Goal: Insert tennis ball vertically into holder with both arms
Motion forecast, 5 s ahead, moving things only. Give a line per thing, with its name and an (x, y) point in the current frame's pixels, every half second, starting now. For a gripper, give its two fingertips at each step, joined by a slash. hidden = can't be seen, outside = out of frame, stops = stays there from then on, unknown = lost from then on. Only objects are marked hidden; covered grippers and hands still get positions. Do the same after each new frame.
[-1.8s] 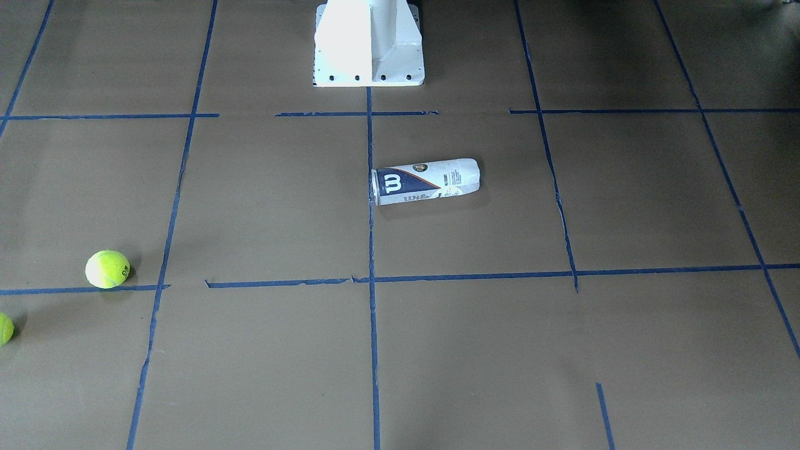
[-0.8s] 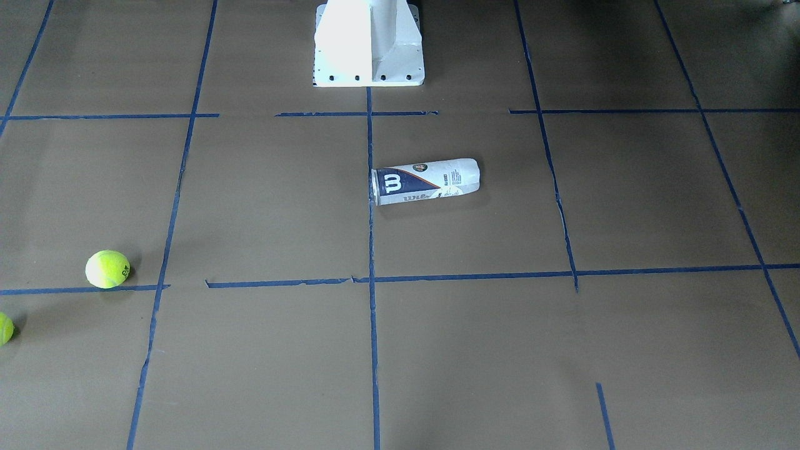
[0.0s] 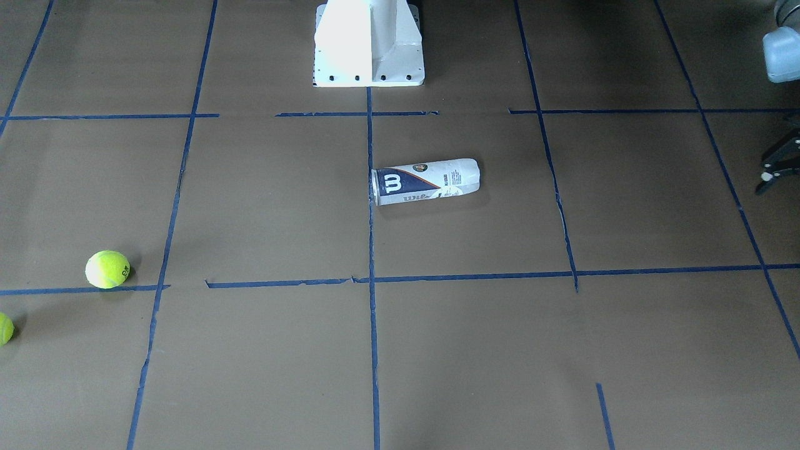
tennis ball can: (426, 181) (426, 181) (426, 181) (426, 181) (426, 181) (426, 181) (426, 181) (426, 182) (426, 182) (419, 178) (397, 163)
robot's left gripper: outside/(758, 194) (632, 223)/(589, 183) (473, 193)/(446, 150) (417, 176)/(397, 139) (402, 172)/(392, 140) (389, 183)/(380, 152) (392, 193)/(383, 162) (397, 205)/(388, 175) (395, 211)/(387, 181) (393, 210)/(386, 185) (364, 195)/(357, 169)

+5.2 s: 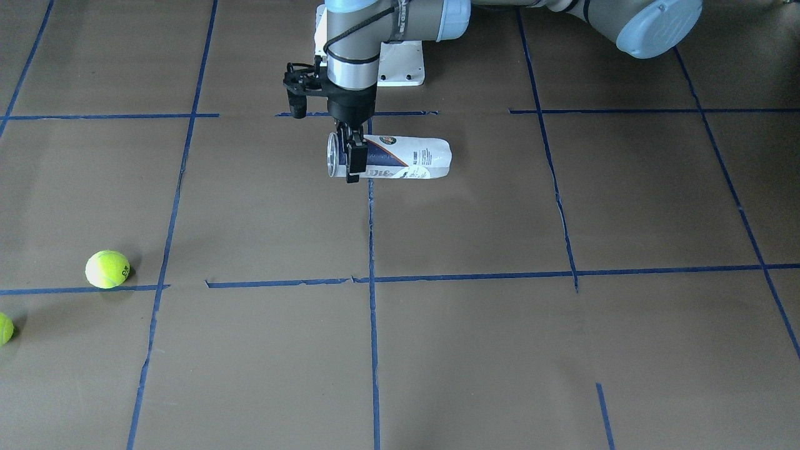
tennis ball can: (390, 157) (365, 119) (340, 80) (356, 123) (371, 166) (378, 184) (381, 191) stops
robot's left gripper: (352, 182)/(344, 155) (314, 127)/(303, 96) (313, 90)/(298, 54) (326, 105)/(302, 68) (367, 171)/(335, 138) (381, 200)/(351, 168) stops
robot's right gripper: outside outside outside outside outside outside outside outside outside (96, 266)/(38, 283) (128, 273)/(73, 289)

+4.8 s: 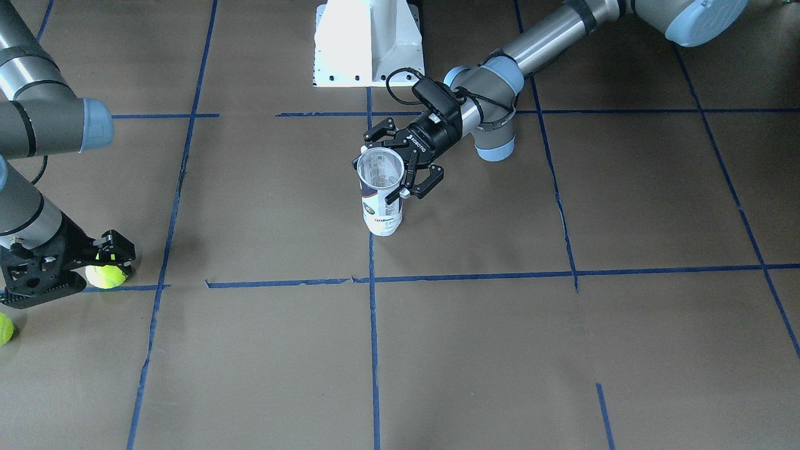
yellow tennis ball: (108, 269) (108, 269) (108, 269) (107, 261) (106, 250) (194, 197) (282, 144) (339, 144) (377, 154) (380, 180) (383, 206)
robot's right gripper: (127, 272)/(71, 288) (129, 274)/(75, 289) (130, 271)/(81, 284) (128, 270)/(90, 281) (133, 249)/(94, 260) (191, 196)/(150, 202) (314, 151)/(274, 150) (393, 152)/(354, 148) (398, 154)/(360, 150) (406, 154)/(351, 149) (396, 160)/(339, 157)

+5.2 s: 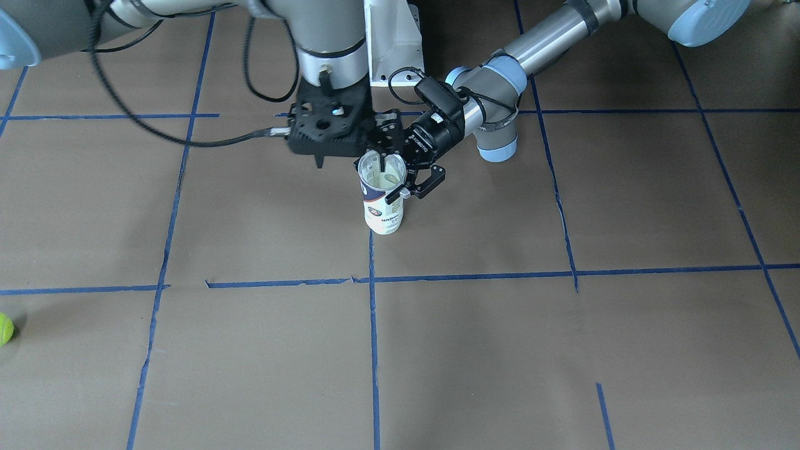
yellow tennis ball: (1, 329) (1, 329) (1, 329) (1, 329) (2, 330) (3, 333) (5, 336) (117, 266) (229, 195) (315, 163) (369, 153)
robot's right gripper: (379, 169)/(321, 166) (263, 214)/(198, 220) (70, 284)/outside outside (3, 319)/outside (15, 320)/outside (23, 327)/outside (101, 282)/(59, 296) (246, 193)/(204, 200) (358, 158)/(317, 160) (394, 157)/(355, 157)

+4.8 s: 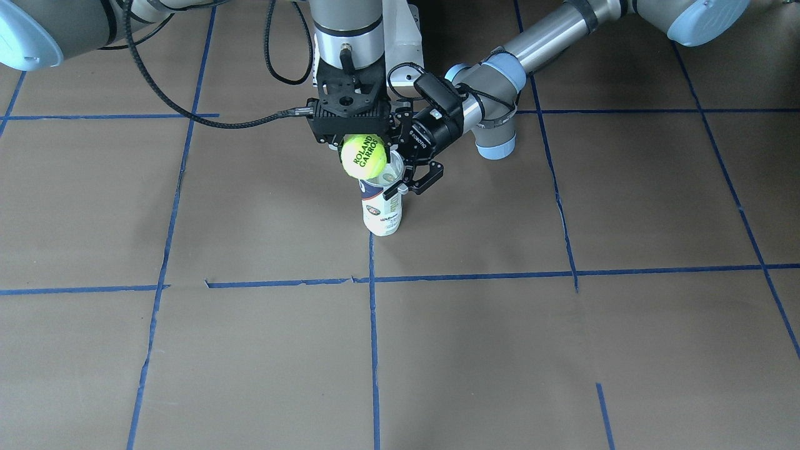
yellow tennis ball: (364, 155) (380, 150) (381, 164) (383, 177) (384, 191) stops
robot's left gripper: (382, 198)/(353, 167) (382, 198)/(353, 167) (382, 198)/(354, 167) (383, 199)/(354, 168) (384, 200)/(355, 168) (387, 194)/(354, 159) (393, 171)/(355, 134) (443, 187)/(394, 155) (575, 251)/(514, 223) (724, 276)/(649, 257) outside/(747, 228)
robot's right gripper: (387, 159)/(347, 160) (402, 154)/(363, 155) (400, 155)/(362, 155) (409, 151)/(354, 151) (399, 155)/(342, 158) (306, 200)/(243, 209) (178, 244)/(109, 261) (8, 250)/outside outside outside outside

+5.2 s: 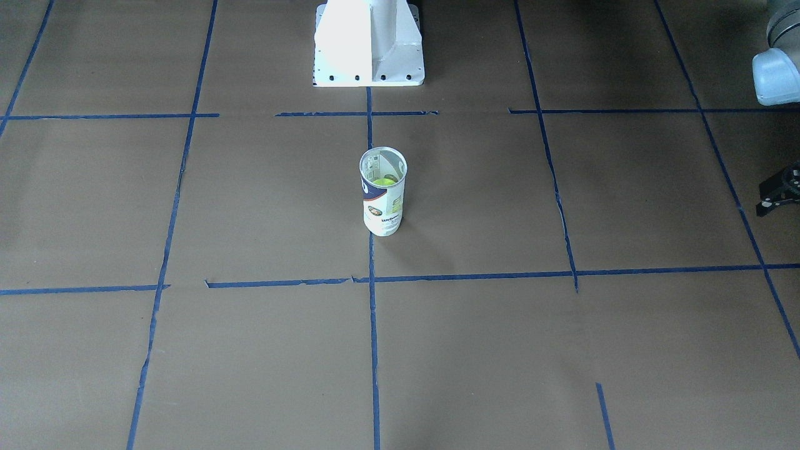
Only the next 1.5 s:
robot's left gripper: outside/(761, 214) outside outside outside

